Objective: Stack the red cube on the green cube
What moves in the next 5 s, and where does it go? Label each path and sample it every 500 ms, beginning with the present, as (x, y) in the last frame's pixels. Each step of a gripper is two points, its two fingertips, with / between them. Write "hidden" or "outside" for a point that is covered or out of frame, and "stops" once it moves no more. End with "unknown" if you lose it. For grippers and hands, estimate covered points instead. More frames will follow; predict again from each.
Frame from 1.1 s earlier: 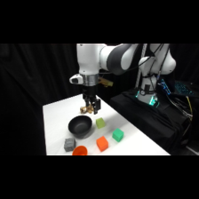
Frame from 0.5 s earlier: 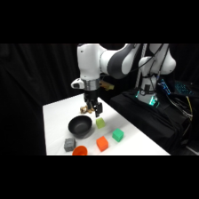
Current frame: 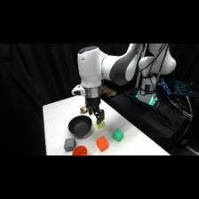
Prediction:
red cube: (102, 144) (102, 144) (102, 144) (102, 144) (102, 144) (102, 143) (102, 143) (103, 141) (107, 136) (110, 131) (112, 127)
gripper: (91, 114)/(99, 122) (91, 122)/(100, 132) (94, 129)/(103, 140) (94, 134)/(103, 145) (97, 137)/(105, 148) (98, 138)/(106, 149) (99, 141)/(104, 148) (101, 140)/(105, 146) (105, 134)/(109, 140) (106, 130)/(111, 136) (109, 125)/(114, 131)

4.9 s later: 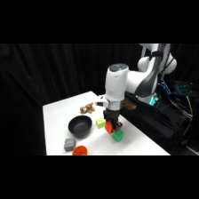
red cube: (111, 127) (114, 126) (116, 127) (117, 128) (118, 128) (119, 129) stops
gripper: (108, 126)/(113, 132) (112, 125)/(117, 130) (113, 126)/(118, 131) (114, 127)/(119, 132) (114, 127)/(119, 133) (115, 128)/(120, 133) (116, 129)/(122, 134) (114, 126)/(124, 136) (113, 125)/(123, 135) (113, 120)/(123, 130) (110, 113)/(120, 123)

